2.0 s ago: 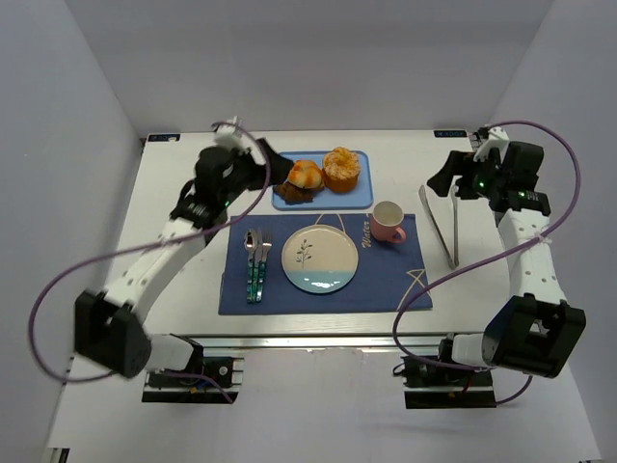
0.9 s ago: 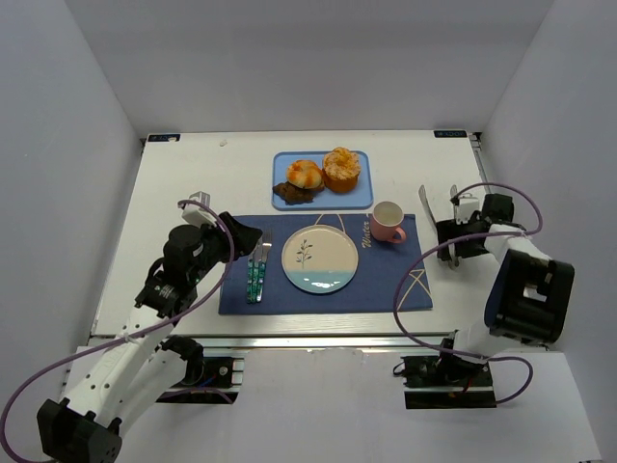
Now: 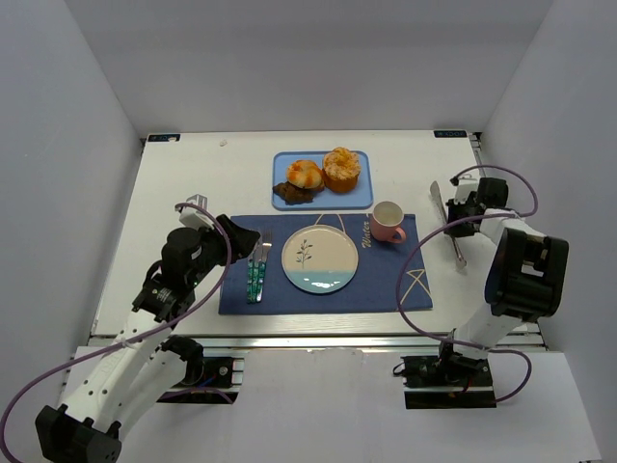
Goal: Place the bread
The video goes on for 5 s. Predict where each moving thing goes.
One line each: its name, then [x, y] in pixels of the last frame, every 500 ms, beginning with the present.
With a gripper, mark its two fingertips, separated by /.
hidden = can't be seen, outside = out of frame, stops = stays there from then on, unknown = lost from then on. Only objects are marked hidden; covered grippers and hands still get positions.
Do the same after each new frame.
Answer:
metal tongs: [448, 224] [413, 156] [380, 162] [378, 158] [378, 164] [377, 168] [379, 160] [382, 156] [370, 234] [368, 241] [361, 199]
large round sugar-topped bread: [341, 170] [341, 170] [341, 170] [341, 170] [341, 170] [341, 167] [341, 157] [331, 148] [321, 241] [320, 257] [321, 257]
robot's left gripper: [241, 237]/[257, 233] [241, 238]/[257, 233] [239, 237]/[256, 232] [238, 236]/[255, 230] [237, 236]/[254, 230] [237, 235]/[253, 230] [236, 235]/[253, 229] [235, 233]/[251, 227] [231, 233]/[247, 227] stops
robot's right gripper: [447, 230]/[448, 230] [410, 165]/[421, 164] [378, 170]/[387, 172] [375, 165]/[385, 166] [373, 174]/[384, 175] [374, 179]/[385, 179] [377, 171]/[381, 172] [379, 159]/[383, 159] [368, 246]/[371, 244] [368, 255]/[377, 247] [360, 208]/[371, 203]

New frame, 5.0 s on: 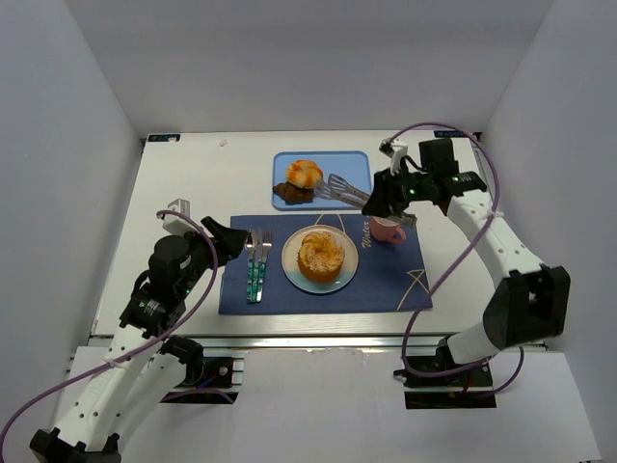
metal tongs: [362, 200] [347, 178] [343, 181] [342, 183] [353, 188] [375, 238] [380, 247] [377, 245] [377, 245] [379, 247] [382, 256]
orange striped ring bun: [305, 175] [305, 175] [305, 174] [302, 173] [306, 177] [315, 235] [317, 242] [316, 241] [314, 240] [313, 238] [317, 245]
robot's right gripper: [362, 211]/[372, 205] [345, 184]/[358, 188] [341, 189]/[353, 194] [340, 189]/[342, 191] [349, 177]/[351, 178] [377, 244]/[379, 242] [383, 263]/[390, 252] [379, 260]/[387, 250] [379, 253]/[381, 251] [380, 248]/[382, 245] [383, 262]/[385, 260]

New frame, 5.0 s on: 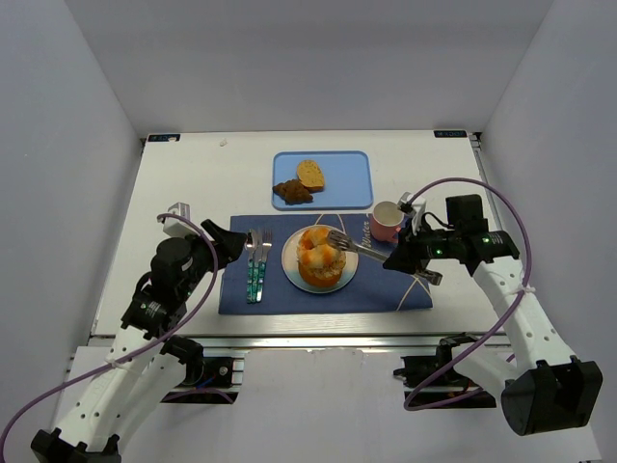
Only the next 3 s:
metal tongs: [382, 257] [380, 257] [382, 248] [395, 215] [428, 181] [452, 212] [454, 225]
robot's right gripper: [383, 264]/[386, 260] [382, 270]/[390, 260] [383, 261]/[392, 251] [373, 222]/[382, 218] [429, 187]/[438, 188] [447, 222]/[466, 222] [446, 234]/[473, 234]

